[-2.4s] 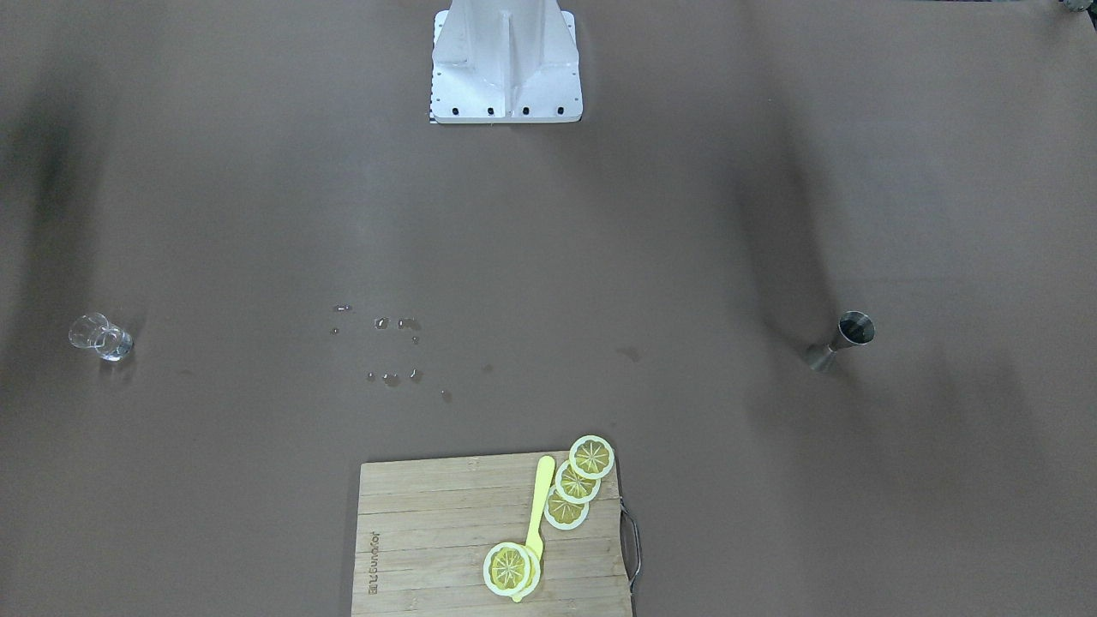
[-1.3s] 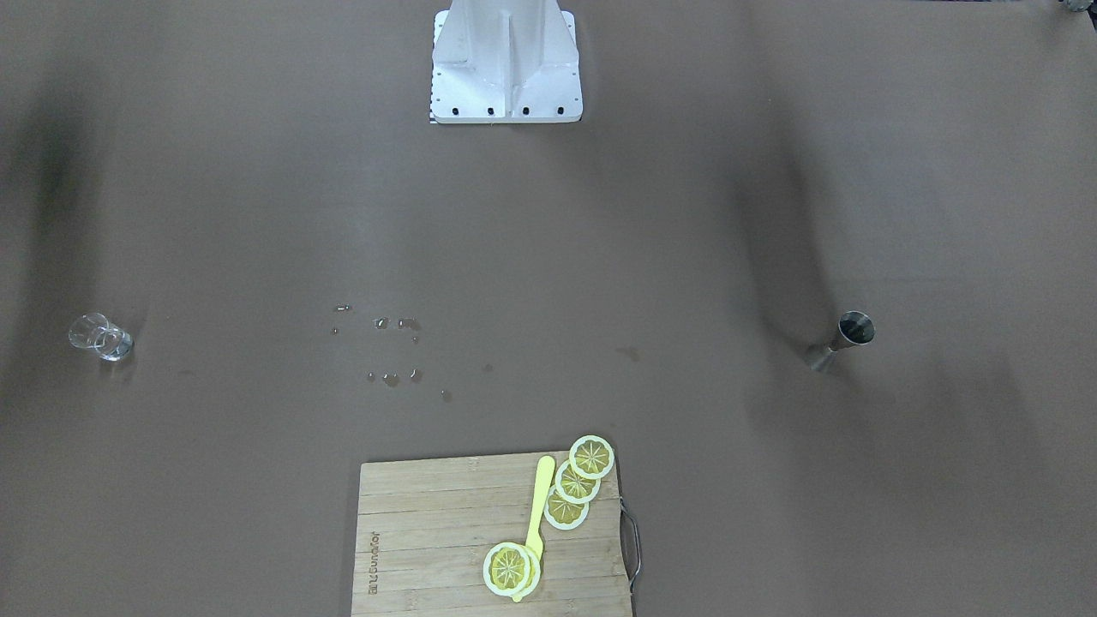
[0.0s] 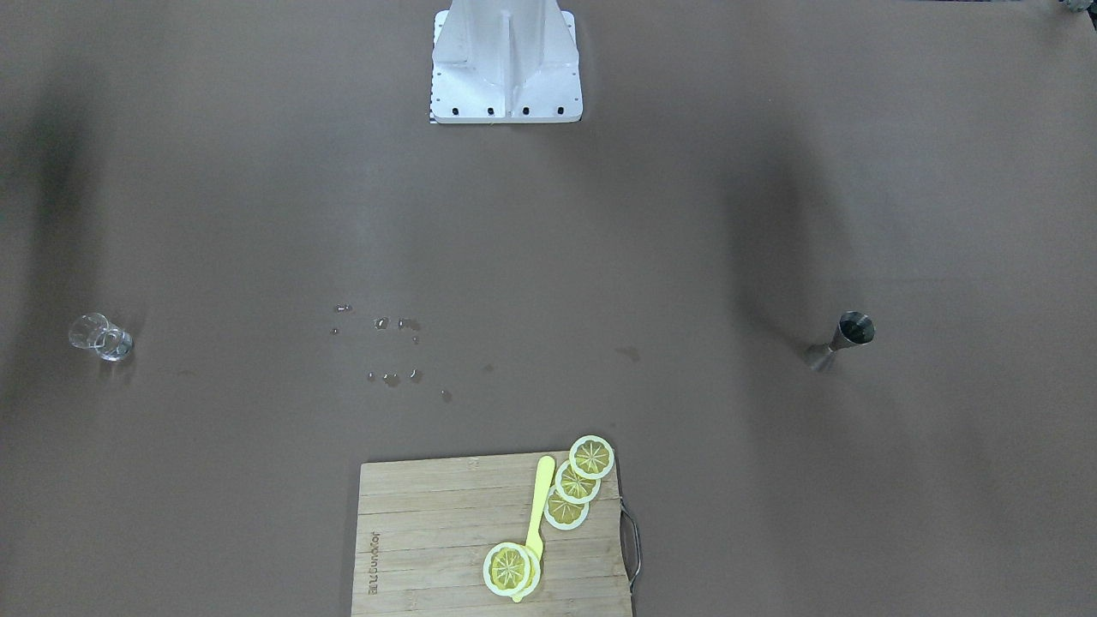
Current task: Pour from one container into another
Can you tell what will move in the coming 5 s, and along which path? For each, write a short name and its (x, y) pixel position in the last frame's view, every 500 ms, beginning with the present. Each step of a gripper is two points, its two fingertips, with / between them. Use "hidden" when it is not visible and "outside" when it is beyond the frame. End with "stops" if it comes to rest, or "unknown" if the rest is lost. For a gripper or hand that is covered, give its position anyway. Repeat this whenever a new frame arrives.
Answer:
robot's left gripper: outside outside outside/(1050, 291) (996, 324)/(915, 311) (896, 326)/(816, 311) (849, 312)/(776, 300) (841, 286)/(771, 278) (877, 282)/(808, 280) (889, 305)/(829, 307) (885, 315)/(826, 319) (890, 318)/(833, 325)
robot's right gripper: outside outside outside outside outside (4, 221)/outside (24, 220)/outside (23, 237)/outside (41, 280)/outside (59, 312)/outside (110, 312)/(53, 359)

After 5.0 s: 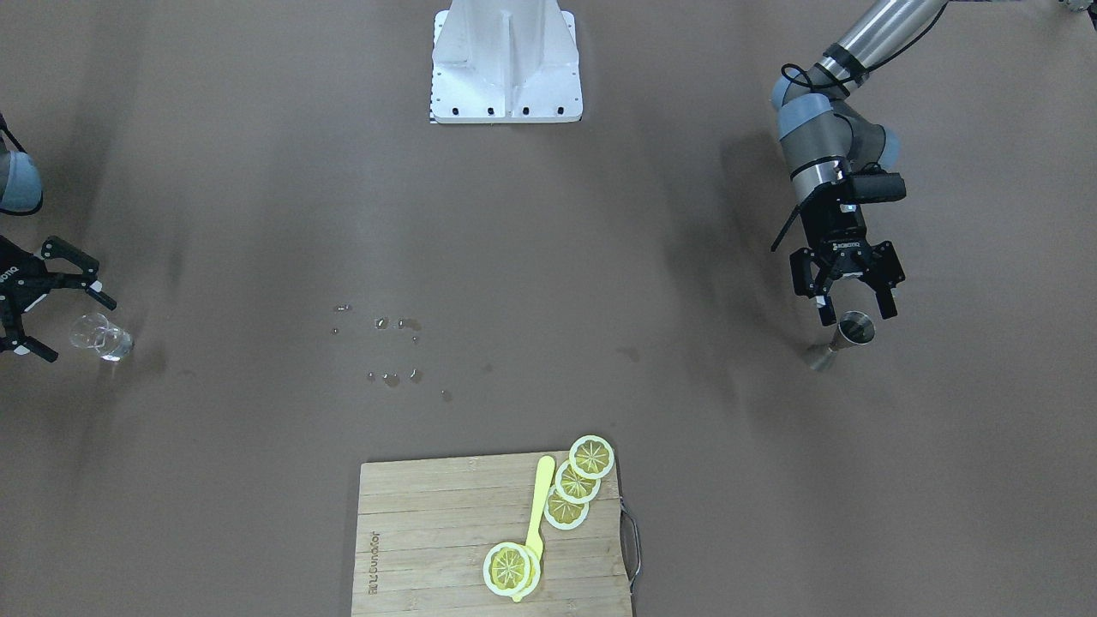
robot's left gripper: (890, 318)/(834, 325) (899, 320)/(845, 333) (881, 320)/(829, 333) (866, 327)/(815, 339) (862, 333)/(812, 346) (855, 338)/(814, 349) (849, 344)/(822, 351) (850, 344)/(822, 351) (851, 345)/(824, 352) (842, 350)/(828, 354) (849, 352)/(831, 357)
robot's right gripper: (111, 311)/(54, 358) (123, 307)/(68, 355) (123, 313)/(68, 360) (129, 315)/(75, 360) (140, 315)/(88, 359) (140, 315)/(89, 357) (136, 318)/(86, 360) (136, 325)/(88, 364) (136, 330)/(91, 366) (131, 339)/(103, 362) (127, 339)/(98, 363)

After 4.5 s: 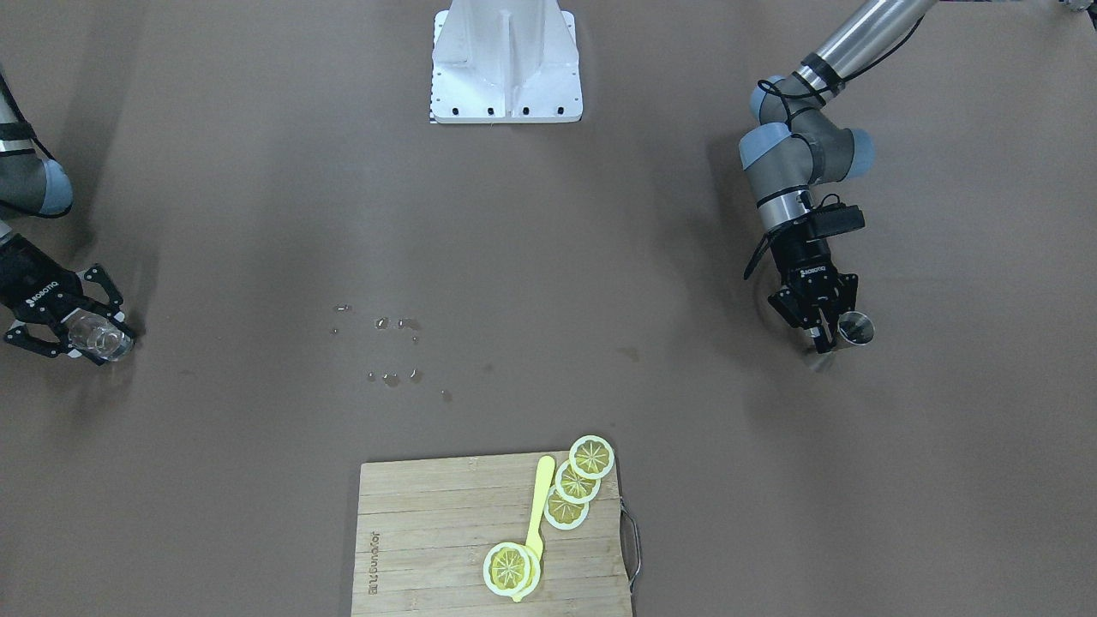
small clear glass cup: (101, 338) (96, 335) (88, 330) (73, 321) (79, 313) (89, 305) (106, 301) (123, 296) (141, 292) (159, 289) (178, 286)
steel jigger: (842, 339) (843, 341) (843, 343) (843, 343) (842, 341) (840, 338) (836, 335) (832, 331) (795, 319) (723, 298) (650, 277)
robot's left gripper: (842, 350)/(828, 354) (848, 352)/(832, 357) (860, 345)/(821, 356) (866, 342)/(815, 357) (880, 350)/(830, 366) (870, 362)/(830, 376) (849, 373)/(838, 377) (841, 369)/(830, 372) (824, 352)/(810, 355) (765, 337)/(750, 337) (660, 315)/(646, 311)
robot's right gripper: (131, 339)/(103, 362) (128, 339)/(99, 363) (126, 331)/(97, 357) (114, 322)/(86, 352) (124, 312)/(97, 344) (132, 306)/(107, 340) (148, 290)/(127, 326) (168, 287)/(150, 323) (180, 288)/(164, 325) (196, 287)/(181, 324) (220, 282)/(206, 321)

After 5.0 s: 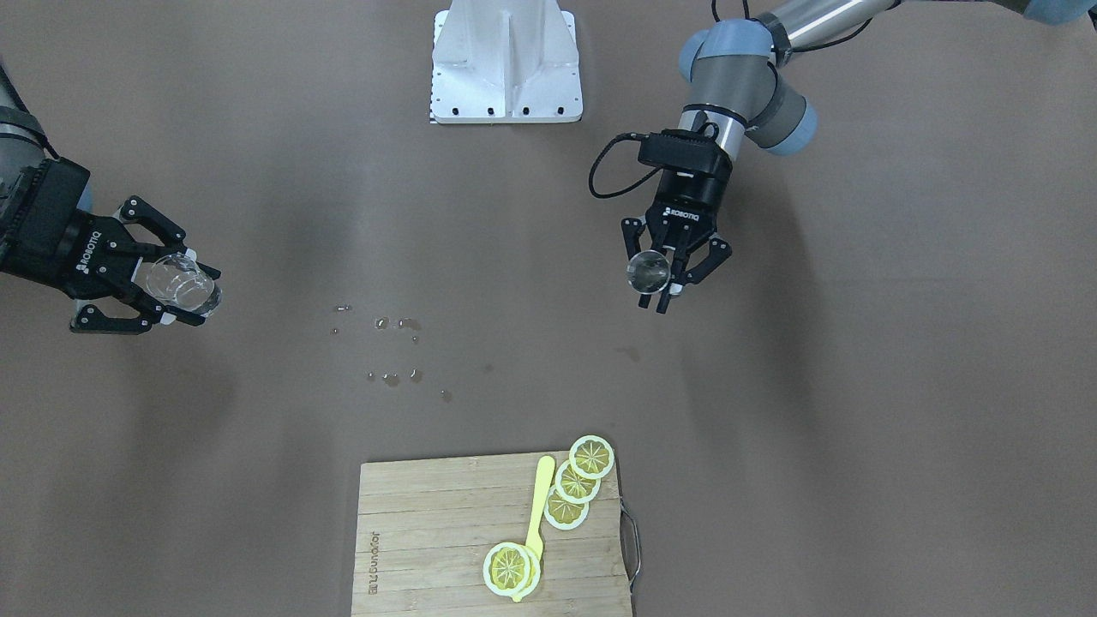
small clear glass cup: (178, 286) (201, 284) (220, 281) (234, 276) (255, 264) (277, 253) (292, 246) (308, 239) (327, 231) (340, 229) (349, 231)
steel jigger: (648, 276) (565, 258) (498, 249) (463, 256) (437, 265) (417, 269) (405, 267) stops
robot's left gripper: (656, 314)/(642, 310) (556, 278)/(547, 270) (498, 285)/(493, 275) (462, 287)/(459, 277) (433, 301)/(431, 291) (416, 310)/(414, 299) (405, 304)/(404, 293) stops
robot's right gripper: (220, 282)/(207, 320) (247, 278)/(235, 318) (259, 278)/(248, 317) (268, 276)/(257, 314) (291, 266)/(280, 305) (312, 250)/(302, 290) (324, 246)/(314, 286) (335, 240)/(326, 279) (352, 232)/(344, 269) (356, 226)/(349, 262) (363, 230)/(355, 265)

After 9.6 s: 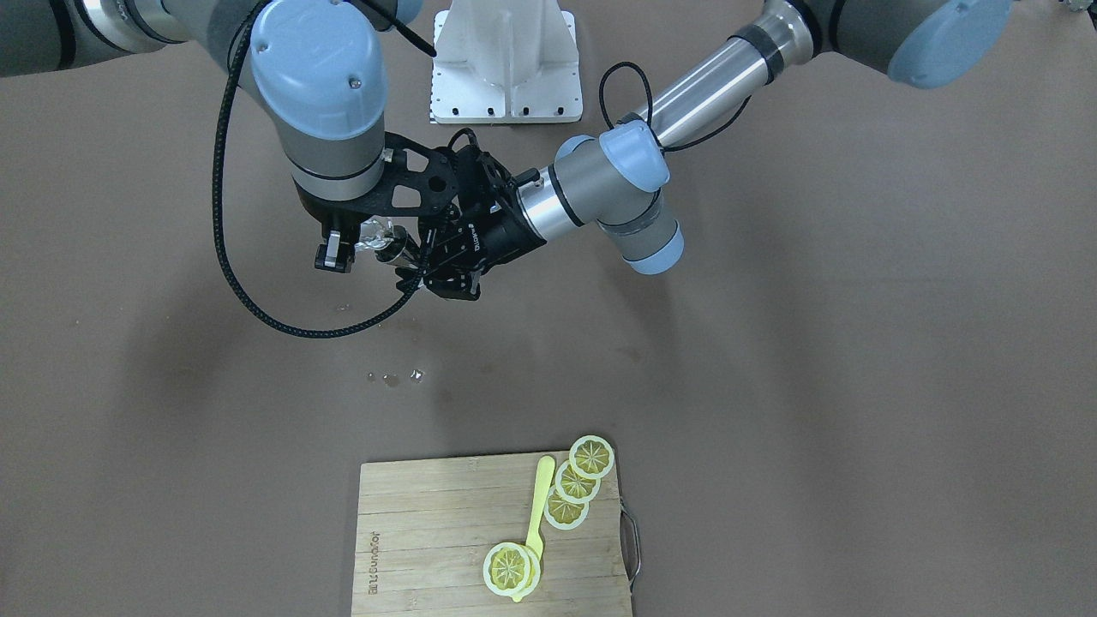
small clear glass cup: (377, 230) (377, 227) (376, 225) (375, 223) (362, 209) (313, 209) (236, 223) (163, 225) (90, 225) (18, 225) (3, 239)
steel jigger: (403, 255) (403, 255) (403, 255) (403, 255) (403, 255) (409, 264) (422, 279) (492, 303) (572, 327) (651, 352) (718, 350)
robot's left gripper: (401, 291)/(400, 279) (401, 291)/(400, 280) (401, 291)/(400, 279) (401, 291)/(400, 280) (401, 291)/(400, 280) (403, 292)/(402, 281) (418, 314)/(415, 302) (470, 352)/(462, 341) (554, 380)/(542, 370) (642, 398)/(628, 390) (730, 386)/(715, 380)
robot's right gripper: (356, 220)/(348, 257) (355, 218)/(348, 256) (356, 218)/(349, 255) (350, 215)/(344, 253) (342, 201)/(337, 239) (325, 212)/(320, 250) (255, 220)/(244, 260) (168, 225)/(155, 264) (80, 209)/(64, 244) (30, 211)/(8, 243) (12, 236)/outside

